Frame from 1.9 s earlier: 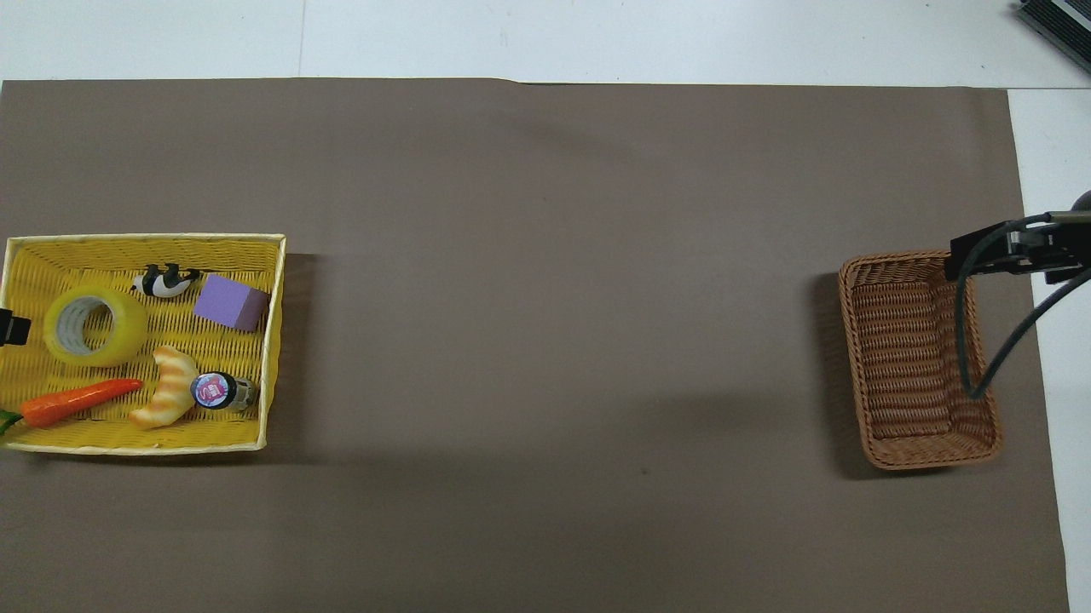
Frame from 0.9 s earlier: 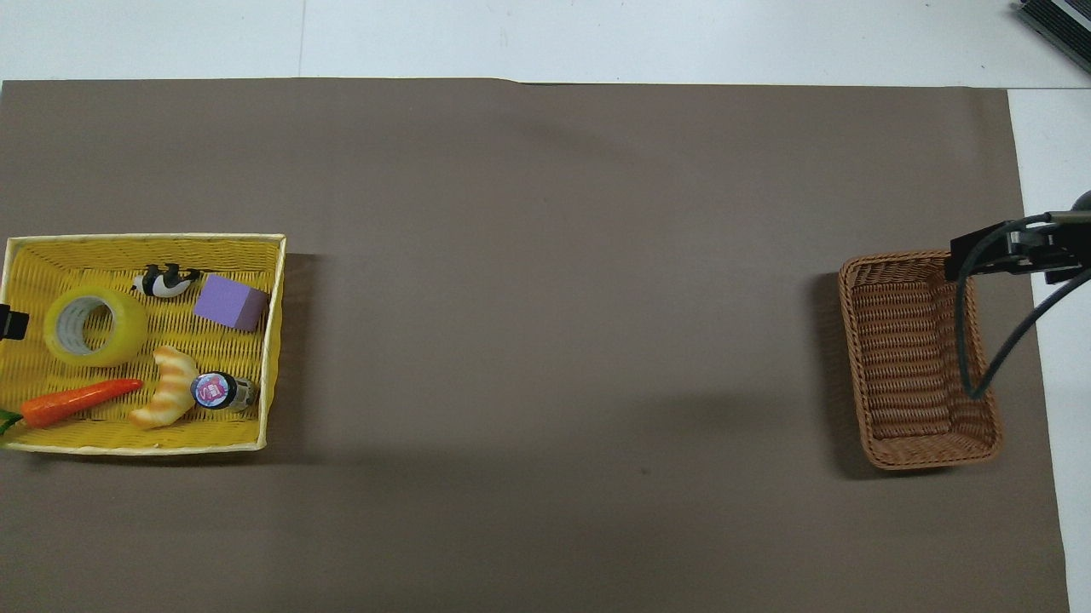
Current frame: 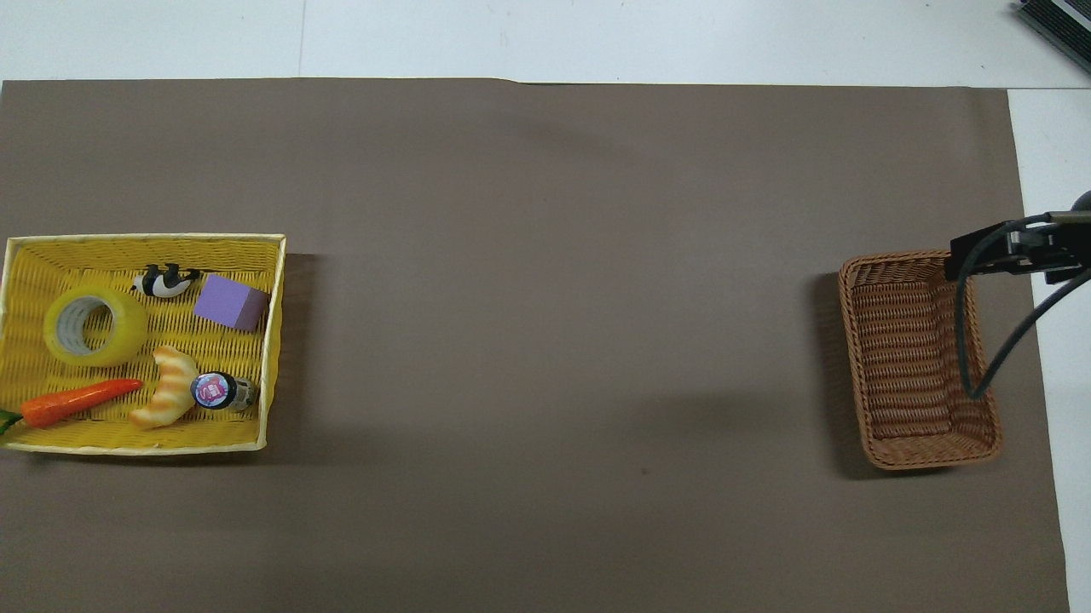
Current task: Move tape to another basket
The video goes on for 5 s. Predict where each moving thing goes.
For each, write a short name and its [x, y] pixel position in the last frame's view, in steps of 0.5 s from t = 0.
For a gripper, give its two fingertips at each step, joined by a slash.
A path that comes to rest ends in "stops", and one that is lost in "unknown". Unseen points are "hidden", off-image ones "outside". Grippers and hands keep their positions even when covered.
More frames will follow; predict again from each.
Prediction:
yellow tape roll: [95, 325] [95, 325] [95, 325] [95, 325] [94, 325] [92, 325] [117, 340] [278, 348] [402, 352] [499, 344] [533, 321]
robot's left gripper: outside outside [43, 330]/outside [72, 326]/[12, 310] [86, 333]/[39, 321] [63, 319]/[49, 315] [93, 330]/[78, 326] [252, 342]/[238, 339] [388, 351]/[374, 351] [482, 348]/[468, 350] [514, 321]/[499, 325]
robot's right gripper: [1042, 276]/[951, 271] [1042, 276]/[951, 271] [1011, 279]/[928, 271] [924, 274]/[857, 261] [771, 277]/[716, 262] [676, 303]/[625, 290] [606, 309]/[559, 289] [590, 312]/[544, 292] [590, 317]/[544, 297] [575, 329]/[529, 310] [594, 339]/[544, 329]

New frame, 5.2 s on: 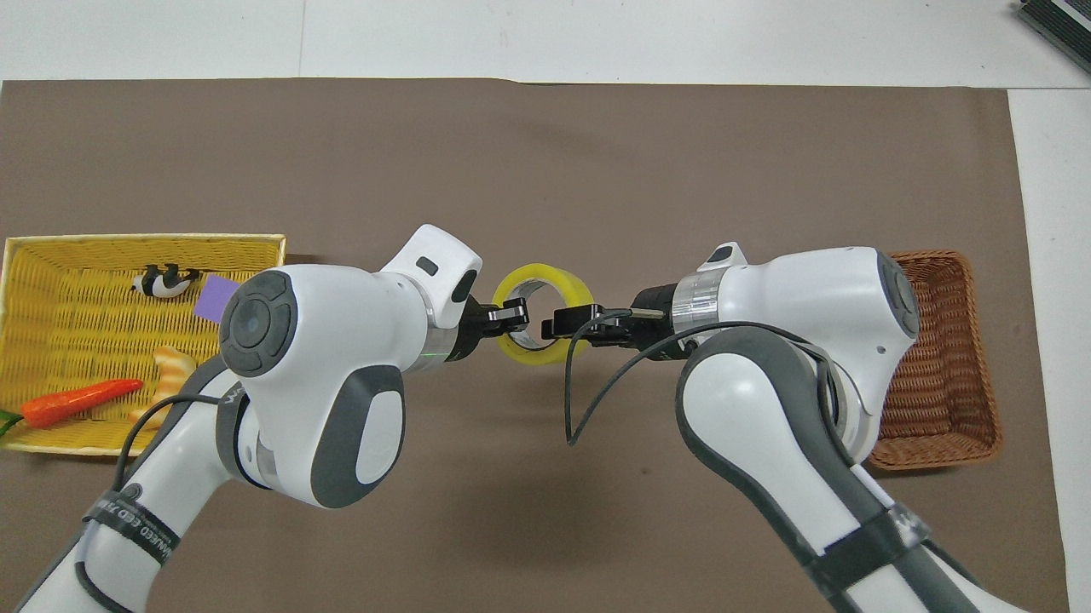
yellow tape roll: [542, 313] [552, 313] [554, 310] [576, 302] [652, 279] [755, 278] [840, 297] [916, 329] [962, 359] [945, 379] [940, 385]
robot's left gripper: [518, 318]/[504, 322] [530, 319]/[515, 322] [538, 296]/[477, 312] [431, 322]/[361, 332] [270, 296]/[193, 290] [82, 266]/outside [25, 253]/outside [19, 261]/outside [21, 270]/outside stops
robot's right gripper: [593, 339]/[545, 330] [570, 332]/[555, 329] [563, 321]/[563, 321] [589, 315]/[589, 315] [657, 286]/[657, 286] [779, 285]/[779, 285] [846, 301]/[846, 301] [932, 350]/[932, 350] [980, 380]/[980, 380] [950, 400]/[950, 400] [974, 394]/[932, 380]

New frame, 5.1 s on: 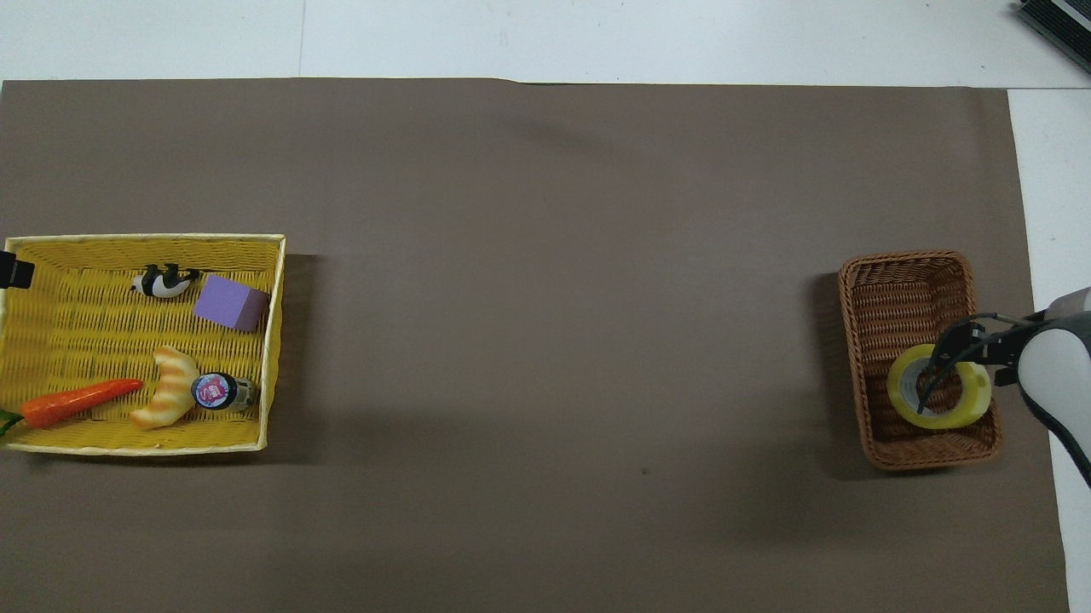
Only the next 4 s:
robot's right gripper: [987, 386]/[933, 368] [1003, 346]/[935, 328] [989, 275]/[914, 264] [994, 259]/[915, 252] [1001, 260]/[921, 251] [1024, 282]/[934, 277] [1064, 321]/[966, 316] [1072, 322]/[974, 317] [1074, 319]/[975, 313]

